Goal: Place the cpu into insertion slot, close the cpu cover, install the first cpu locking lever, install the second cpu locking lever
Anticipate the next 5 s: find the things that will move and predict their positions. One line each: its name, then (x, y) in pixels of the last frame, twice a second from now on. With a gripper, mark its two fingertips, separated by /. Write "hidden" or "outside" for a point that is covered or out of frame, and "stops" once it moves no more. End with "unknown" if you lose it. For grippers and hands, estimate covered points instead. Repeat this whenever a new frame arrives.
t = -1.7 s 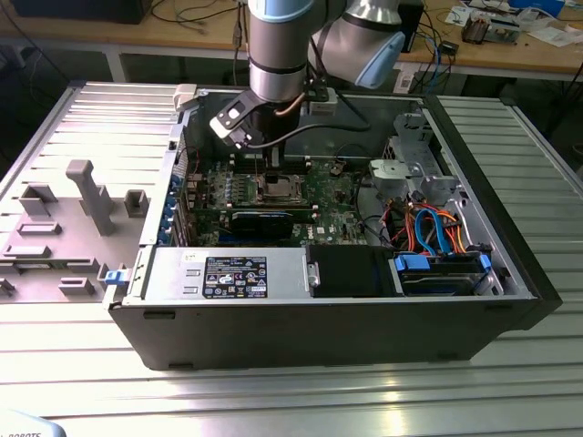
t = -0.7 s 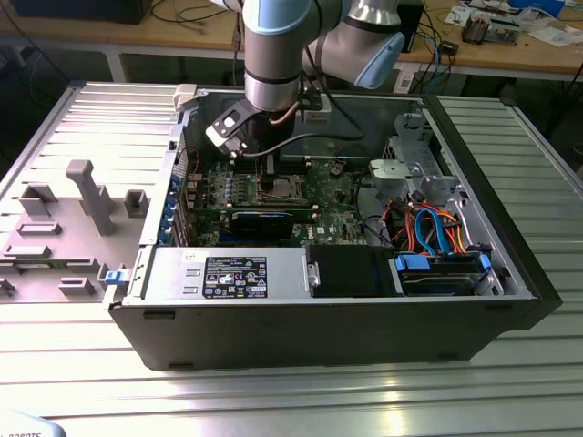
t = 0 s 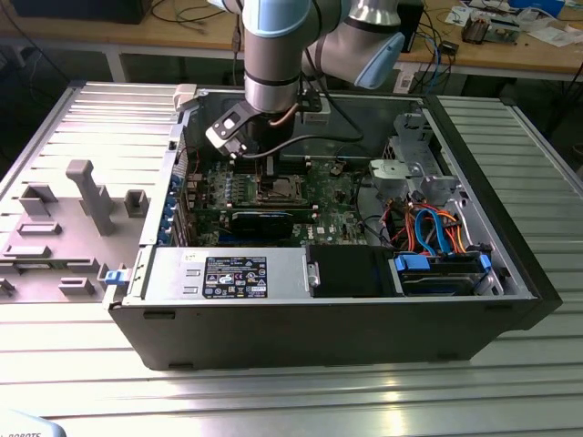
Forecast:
gripper: (266, 189)/(266, 189) (266, 187)/(266, 187) (274, 188)/(274, 187) (278, 188)/(278, 188) (278, 188)/(278, 188) (278, 188)/(278, 188) (278, 188)/(278, 187) (278, 185)/(278, 185) (278, 180)/(278, 180) (279, 175)/(278, 175) (279, 175)/(279, 174)

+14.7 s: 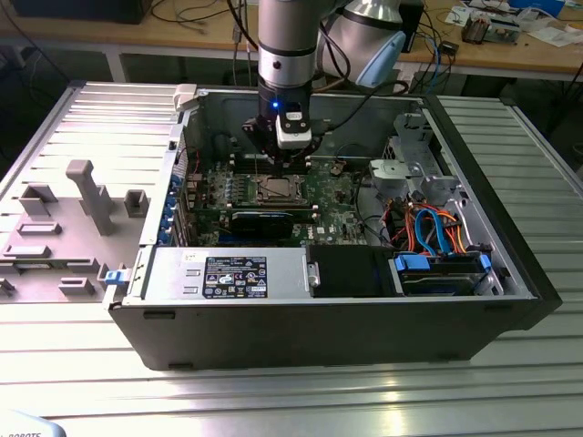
gripper: (280, 175)/(280, 175) (281, 171)/(280, 171) (278, 171)/(278, 171) (276, 171)/(276, 171) (276, 171)/(276, 171) (276, 171)/(276, 171) (276, 171)/(276, 171) (276, 174)/(275, 174) (269, 174)/(269, 174) (261, 174)/(260, 174) (254, 171)/(253, 171)

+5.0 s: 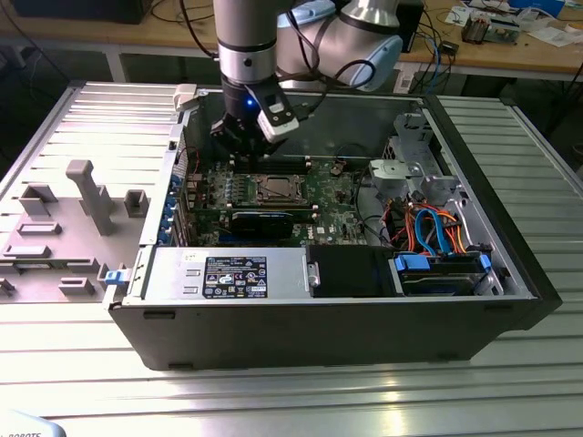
second metal CPU locking lever: (256, 162) (256, 162) (256, 162) (256, 162) (256, 162) (256, 162) (256, 162) (257, 162) (264, 164) (273, 166) (273, 166)
gripper: (254, 171)/(253, 171) (249, 170)/(249, 170) (249, 166)/(249, 166) (248, 162)/(248, 162) (248, 158)/(248, 158) (248, 157)/(248, 157) (249, 156)/(248, 156) (250, 155)/(249, 155) (254, 155)/(253, 155) stops

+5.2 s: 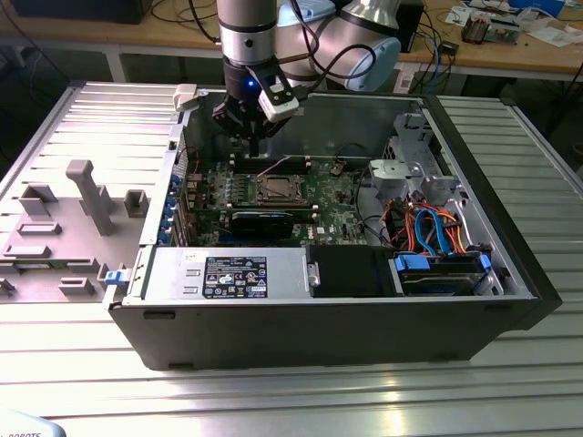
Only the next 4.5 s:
gripper: (255, 155)/(254, 155) (255, 155)/(255, 155) (258, 156)/(257, 156) (261, 159)/(261, 159) (264, 162)/(264, 162) stops

